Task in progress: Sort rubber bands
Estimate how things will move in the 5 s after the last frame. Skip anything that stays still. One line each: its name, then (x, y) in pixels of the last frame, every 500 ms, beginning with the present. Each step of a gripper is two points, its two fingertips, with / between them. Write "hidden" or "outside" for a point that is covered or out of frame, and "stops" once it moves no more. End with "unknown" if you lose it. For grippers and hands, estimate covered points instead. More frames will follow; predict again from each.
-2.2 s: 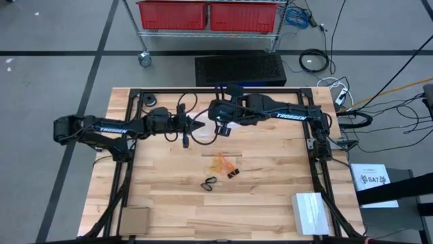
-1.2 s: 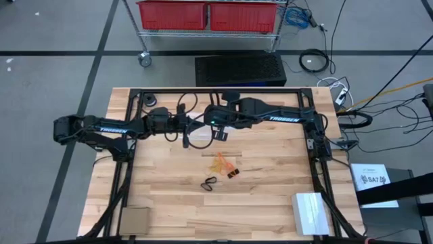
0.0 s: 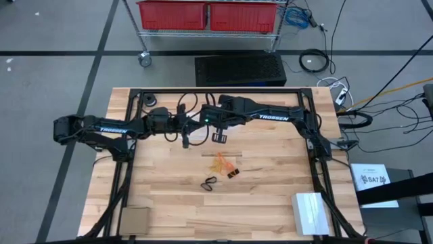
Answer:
robot's right gripper: (218, 120)/(218, 120) (217, 125)/(217, 125) (216, 128)/(217, 123) (230, 127)/(230, 126) (230, 143)/(230, 143) (218, 162)/(219, 159) (216, 162)/(217, 159) (212, 157)/(213, 157) (211, 154)/(211, 154) (211, 131)/(211, 131) (212, 114)/(212, 114)

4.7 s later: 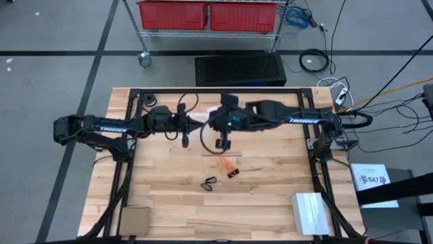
robot's right gripper: (211, 122)/(211, 122) (212, 113)/(212, 113) (215, 109)/(215, 109) (217, 108)/(217, 108) (216, 109)/(216, 109) (218, 108)/(218, 108) (219, 106)/(219, 106) (219, 105)/(219, 105) (220, 102)/(220, 102) (218, 107)/(218, 107) (217, 107)/(217, 107)

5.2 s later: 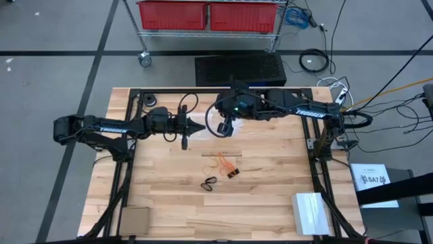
robot's right gripper: (217, 108)/(217, 108) (216, 112)/(216, 112) (215, 114)/(215, 114) (217, 111)/(217, 111) (218, 111)/(218, 111) (226, 114)/(226, 114) (223, 119)/(223, 119) (220, 110)/(220, 110) (221, 118)/(221, 118) (223, 125)/(223, 125) (221, 129)/(221, 129)

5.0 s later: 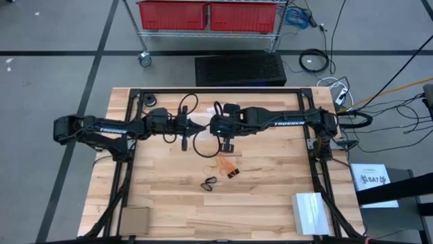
robot's right gripper: (221, 129)/(221, 129) (216, 136)/(216, 130) (217, 159)/(218, 154) (215, 170)/(215, 161) (215, 165)/(216, 156) (215, 164)/(216, 161) (208, 158)/(208, 158) (208, 136)/(208, 136) (214, 117)/(214, 117) (214, 114)/(214, 114) (218, 124)/(218, 124)

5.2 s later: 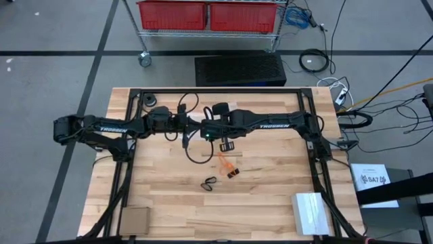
clear plastic zip bag: (210, 128) (210, 128) (210, 128) (210, 128) (210, 128) (207, 127) (206, 131) (209, 145) (209, 149) (210, 148) (211, 146)
robot's left gripper: (205, 126)/(205, 126) (205, 126)/(205, 126) (205, 126)/(205, 126) (205, 126)/(205, 126) (204, 125)/(204, 125) (197, 122)/(197, 122) (192, 127)/(192, 127) (206, 141)/(206, 144) (208, 139)/(208, 146) (207, 136)/(207, 143) (208, 138)/(208, 142)
robot's right gripper: (219, 126)/(219, 126) (217, 125)/(217, 125) (215, 129)/(215, 127) (214, 133)/(214, 126) (219, 140)/(219, 135) (221, 151)/(221, 149) (227, 154)/(227, 154) (224, 155)/(225, 152) (231, 152)/(236, 148) (225, 158)/(228, 155) (222, 149)/(222, 149)

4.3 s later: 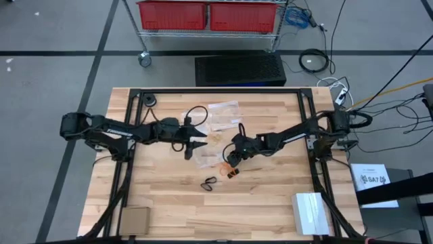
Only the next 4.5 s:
clear plastic zip bag: (209, 149) (210, 147) (212, 144) (214, 142) (221, 136) (223, 124) (223, 117) stops
bunch of yellow rubber bands: (214, 138) (215, 136) (216, 135) hidden hidden (229, 114) (230, 112) (230, 110) stops
yellow rubber band: (213, 139) (214, 137) (216, 136) hidden hidden (229, 115) (229, 113) (230, 111) stops
robot's left gripper: (207, 137)/(207, 144) (206, 135)/(207, 140) (210, 139)/(209, 144) (212, 137)/(211, 145) (213, 143)/(213, 145) (217, 124)/(217, 124) (219, 115)/(219, 115) stops
robot's right gripper: (227, 158)/(232, 155) (224, 153)/(224, 153) (221, 145)/(221, 145) (218, 143)/(218, 143) (221, 140)/(221, 138) (228, 143)/(230, 136) (221, 130)/(224, 123) (218, 127)/(220, 120) (217, 121)/(219, 116) (216, 119)/(217, 116)

